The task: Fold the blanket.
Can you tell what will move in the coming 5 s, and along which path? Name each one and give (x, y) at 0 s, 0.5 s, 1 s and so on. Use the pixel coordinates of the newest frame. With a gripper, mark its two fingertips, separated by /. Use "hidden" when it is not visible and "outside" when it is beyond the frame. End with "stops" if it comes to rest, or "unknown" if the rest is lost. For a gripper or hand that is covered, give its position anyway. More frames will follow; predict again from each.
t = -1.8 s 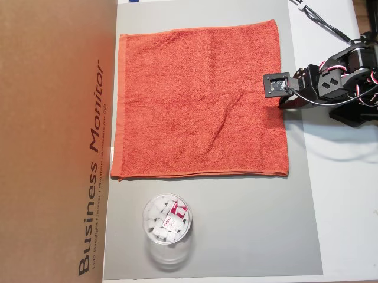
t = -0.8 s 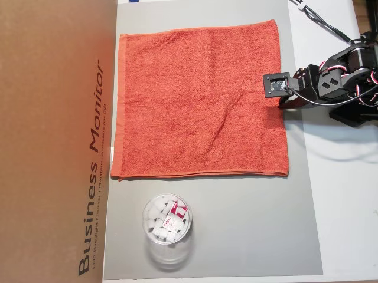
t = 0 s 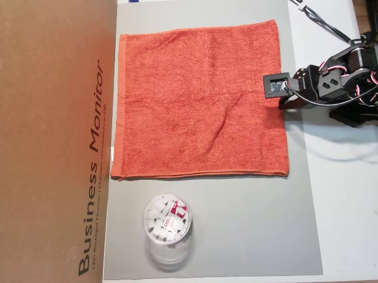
gripper: (279, 107)/(279, 107) (278, 105)/(278, 105) (282, 100)/(282, 100) (282, 90)/(282, 90) (300, 79)/(300, 79) (306, 100)/(306, 100) (312, 121)/(309, 118) (313, 123)/(290, 106) (316, 132)/(289, 120) (302, 149)/(277, 137) (298, 161)/(273, 150)

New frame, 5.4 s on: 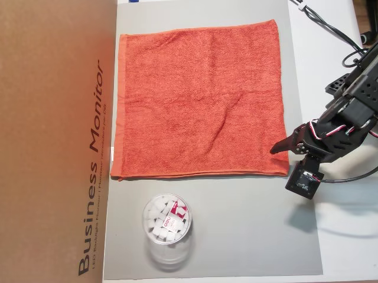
gripper: (296, 165)/(272, 155) (293, 167)/(270, 157) (292, 175)/(269, 166) (291, 175)/(274, 169) (283, 170)/(268, 163) (281, 169)/(274, 165) (281, 168)/(280, 168) (280, 170)/(280, 169) (273, 167)/(272, 166) (267, 149)/(267, 149) (255, 132)/(254, 131)

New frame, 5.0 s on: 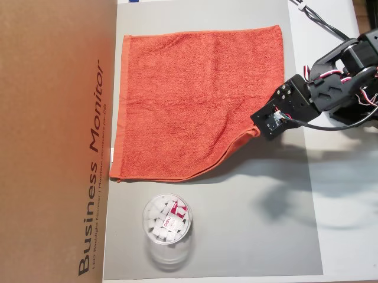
orange towel: (197, 101) (190, 95) (188, 91) (184, 88) (181, 87) (179, 84) (178, 82) (177, 80) (174, 79) (172, 77) (171, 77)
gripper: (255, 132)/(254, 131) (240, 100)/(240, 99) (232, 77)/(232, 76) (215, 55)/(215, 54) (191, 50)/(191, 49) (179, 36)/(179, 35) (175, 18)/(175, 17) (159, 20)/(159, 19) (148, 19)/(148, 18) (138, 18)/(138, 18) (131, 18)/(132, 17)

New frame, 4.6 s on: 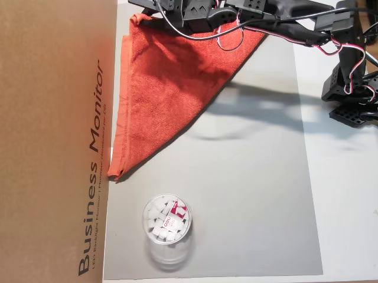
gripper: (137, 18)/(137, 17) (131, 20)/(131, 19) (131, 25)/(131, 24) (134, 33)/(134, 32) (135, 32)/(135, 32) (134, 30)/(138, 19) (134, 24)/(138, 12) (146, 0)/outside outside outside outside

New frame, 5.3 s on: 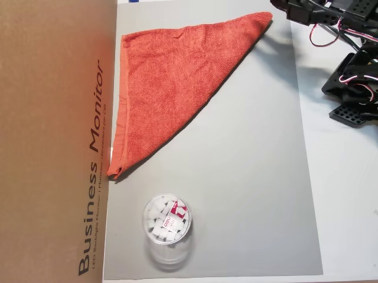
orange towel: (171, 78) (171, 78) (171, 78) (171, 78) (171, 78) (171, 78) (171, 78) (171, 78) (172, 78) (173, 77) (178, 75)
gripper: outside outside/(267, 3) (265, 11)/(273, 21) (261, 26)/(271, 35) (255, 21)/(264, 30) (256, 20)/(265, 29) (252, 20)/(262, 28) (255, 20)/(262, 24) (257, 19)/(258, 19) (259, 17)/(260, 17) (266, 18)/(267, 18)

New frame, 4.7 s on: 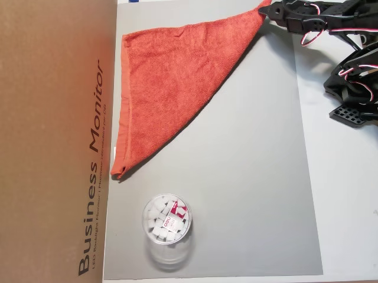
orange towel: (173, 77) (182, 73) (191, 70) (190, 70) (188, 70) (184, 69) (181, 69) (179, 70) (177, 75) (172, 82) (169, 88)
gripper: (260, 10)/(260, 11) (271, 19)/(272, 19) (283, 14)/(283, 14) (270, 3)/(270, 2) outside outside outside outside (191, 4)/(192, 3) (164, 38)/(164, 36) (144, 76)/(144, 75)

